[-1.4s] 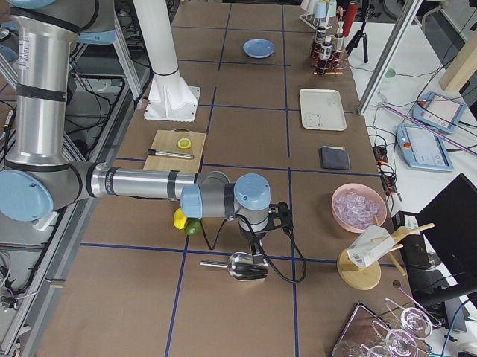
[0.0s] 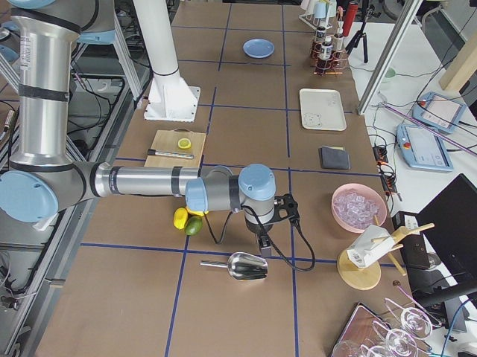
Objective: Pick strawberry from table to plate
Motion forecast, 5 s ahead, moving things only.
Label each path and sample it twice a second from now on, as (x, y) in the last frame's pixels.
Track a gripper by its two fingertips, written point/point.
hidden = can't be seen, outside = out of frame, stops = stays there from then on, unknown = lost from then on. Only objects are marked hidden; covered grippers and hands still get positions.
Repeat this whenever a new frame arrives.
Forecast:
left gripper: (267, 257)/(265, 250) (273, 240)/(271, 233) (279, 223)/(277, 217) (284, 209)/(281, 203) (282, 210)/(280, 204) (280, 212)/(278, 206) stops
right gripper: outside outside outside (268, 21)/(269, 19) (261, 33)/(262, 30) (257, 44)/(257, 41) (263, 46)/(263, 43) (264, 47)/(264, 44) (261, 47)/(261, 44) stops

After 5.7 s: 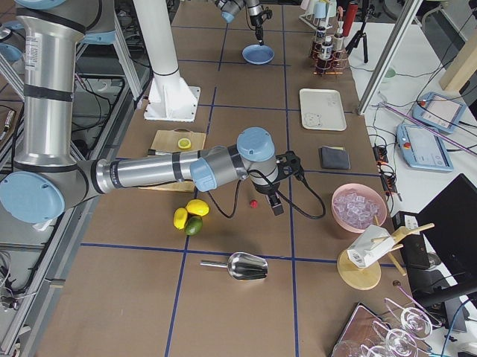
blue plate: (258, 54) (258, 54) (261, 54) (259, 68) (256, 88) (254, 100) stops
left gripper: (279, 214)/(277, 208) (279, 214)/(277, 208) (279, 214)/(277, 208) (279, 214)/(277, 208) (280, 213)/(278, 207) (280, 207)/(277, 201) (278, 193)/(276, 187) (275, 180)/(273, 174) (262, 177)/(260, 171) (252, 185)/(252, 180) (249, 202)/(251, 199)
right gripper: (262, 47)/(262, 44) (262, 47)/(262, 44) (264, 46)/(264, 43) (262, 60)/(262, 57) (257, 78)/(257, 75) (260, 76)/(261, 73) (274, 44)/(274, 42) (285, 17)/(285, 15) outside outside outside

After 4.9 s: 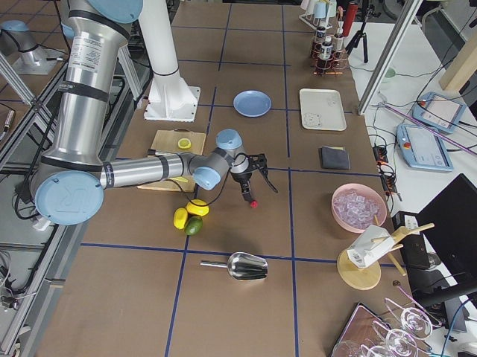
red strawberry: (253, 203) hidden hidden hidden hidden (255, 190) (253, 162) (251, 129) (248, 97) (250, 99) (251, 101)
left gripper: (248, 201)/(250, 199) (251, 205)/(251, 201) (254, 210)/(252, 203) (256, 211)/(254, 204) (257, 205)/(254, 199) (257, 195)/(255, 190) (255, 165)/(253, 161) (252, 132)/(251, 128) (249, 99)/(248, 96) (250, 101)/(249, 98) (252, 104)/(250, 100)

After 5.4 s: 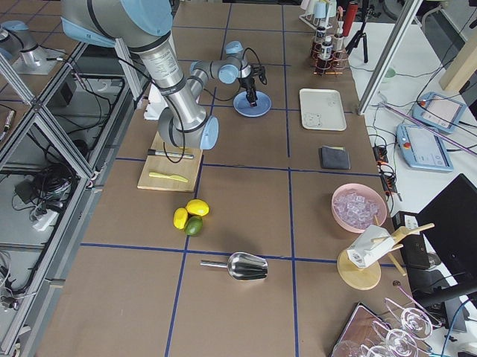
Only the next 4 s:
left gripper: (253, 106)/(251, 101) (271, 120)/(271, 115) (289, 134)/(291, 129) (302, 152)/(305, 147) (284, 194)/(286, 188) (266, 236)/(267, 229) (253, 266)/(253, 259) stops

